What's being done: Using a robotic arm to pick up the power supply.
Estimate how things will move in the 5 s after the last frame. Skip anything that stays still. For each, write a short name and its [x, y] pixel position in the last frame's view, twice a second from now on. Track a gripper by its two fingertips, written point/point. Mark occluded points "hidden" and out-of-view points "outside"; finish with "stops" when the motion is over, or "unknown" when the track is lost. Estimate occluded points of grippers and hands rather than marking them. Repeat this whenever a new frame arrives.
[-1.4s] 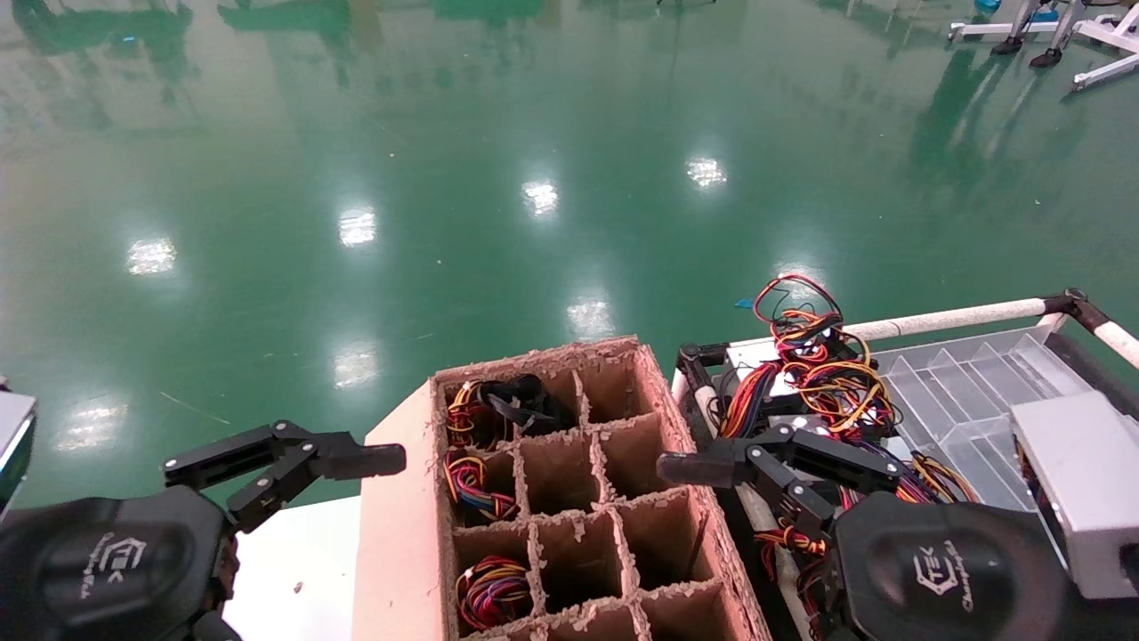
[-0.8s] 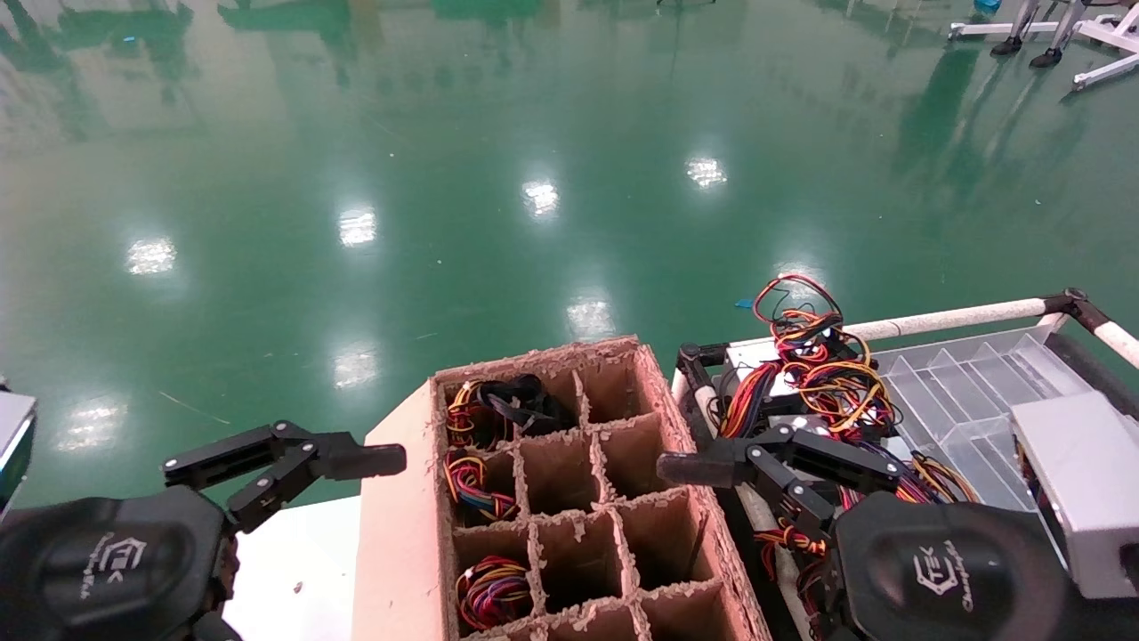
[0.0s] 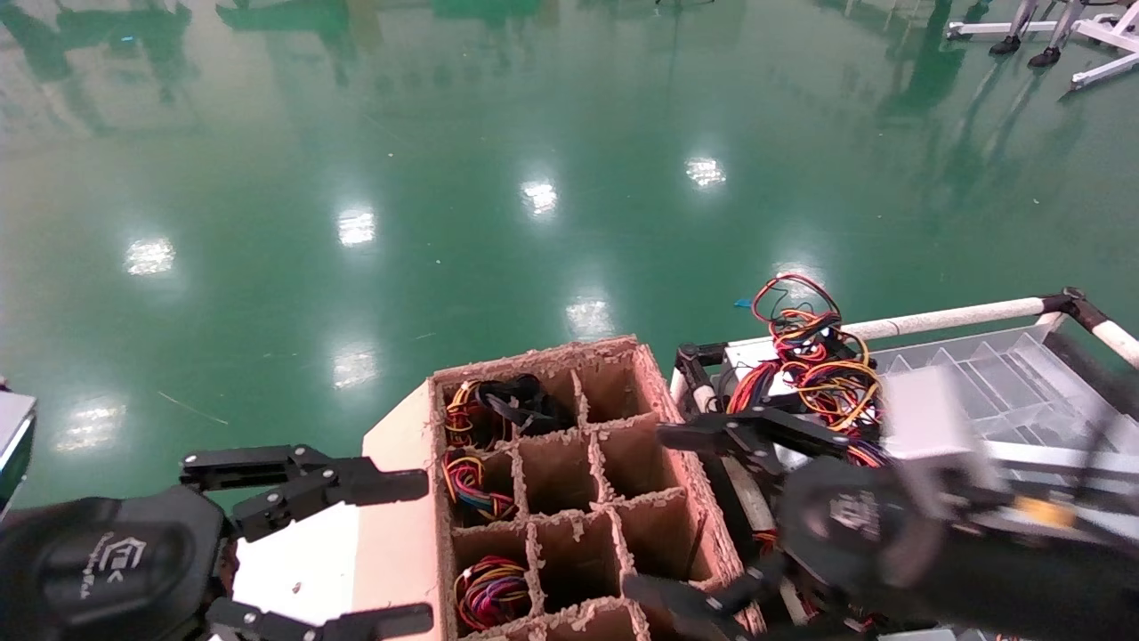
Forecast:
grey power supply with black cables: [548, 434] [548, 434] [548, 434] [548, 434] [548, 434] [549, 418] [551, 376] [650, 256] [863, 153] [1003, 238] [967, 307]
robot's left gripper: [419, 618]/[419, 475] [435, 570]/[434, 509] [438, 545]/[437, 531] [438, 543]/[438, 533] [438, 548]/[437, 528] [433, 578]/[432, 503] [415, 626]/[416, 470] outside/[404, 456] stops
robot's right gripper: [632, 593]/[648, 473] [564, 501]/[588, 421] [507, 459]/[527, 389] [506, 436]/[521, 383] [512, 429]/[519, 404] [517, 400]/[520, 393] [525, 290]/[527, 286] [621, 67]/[623, 63] outside [1090, 28]/[1096, 24] [1030, 141]/[1035, 139]

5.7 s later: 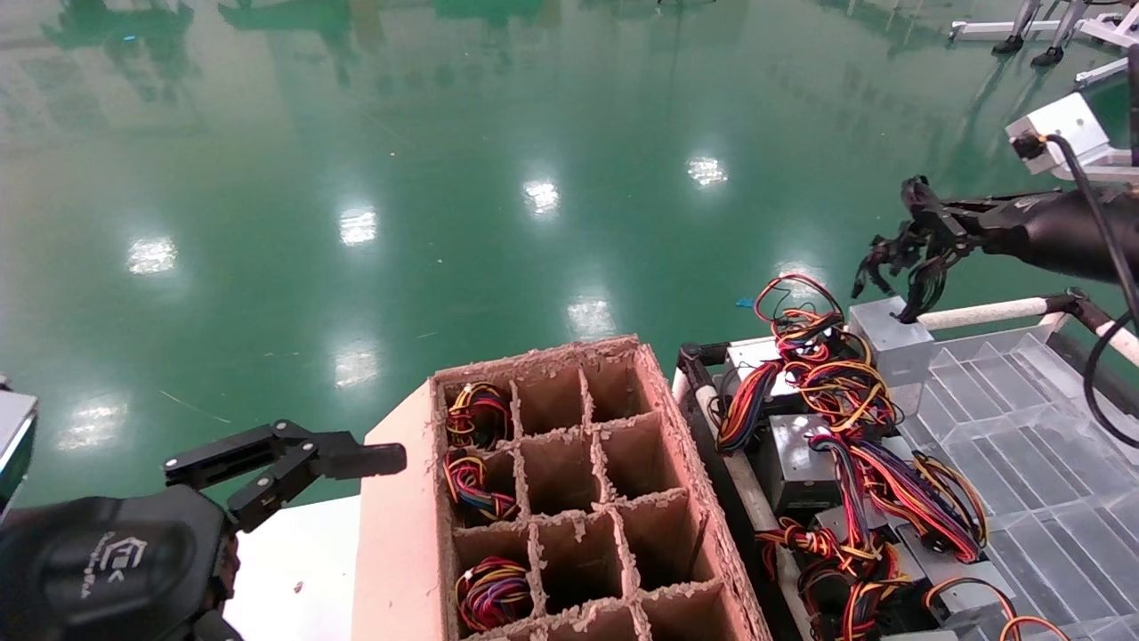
grey power supply with black cables: [890, 351] [885, 348] [880, 345] [872, 339] [865, 344] [870, 363] [874, 363] [883, 372] [896, 387] [875, 367] [874, 367]
robot's right gripper: [925, 200]/[929, 198] [898, 219]/[902, 218] [936, 227]/[940, 226] [924, 195]/[928, 195] [898, 211]/[901, 211] [912, 237]/[915, 238] [941, 242]/[945, 243] [963, 247]/[966, 248] [961, 253]/[964, 254] [925, 248]/[928, 249] [922, 261]/[926, 262]

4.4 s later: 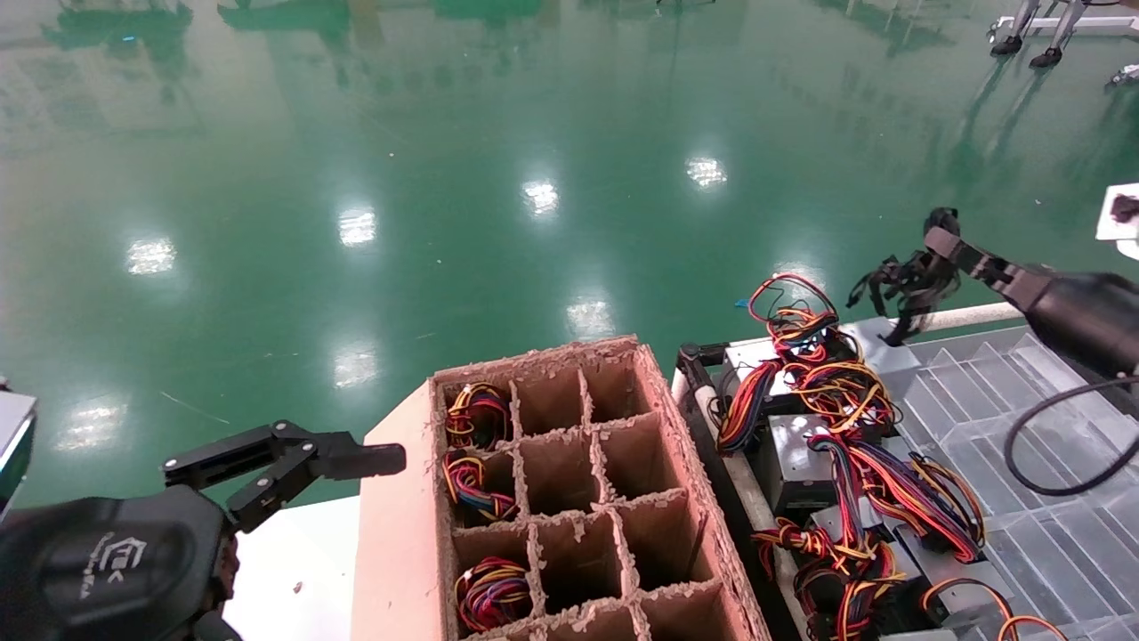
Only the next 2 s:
robot's right gripper: [933, 246]/[935, 247] [920, 261]/[923, 262] [919, 259]/[927, 261] [885, 232]/[910, 237] [832, 219]/[873, 216]

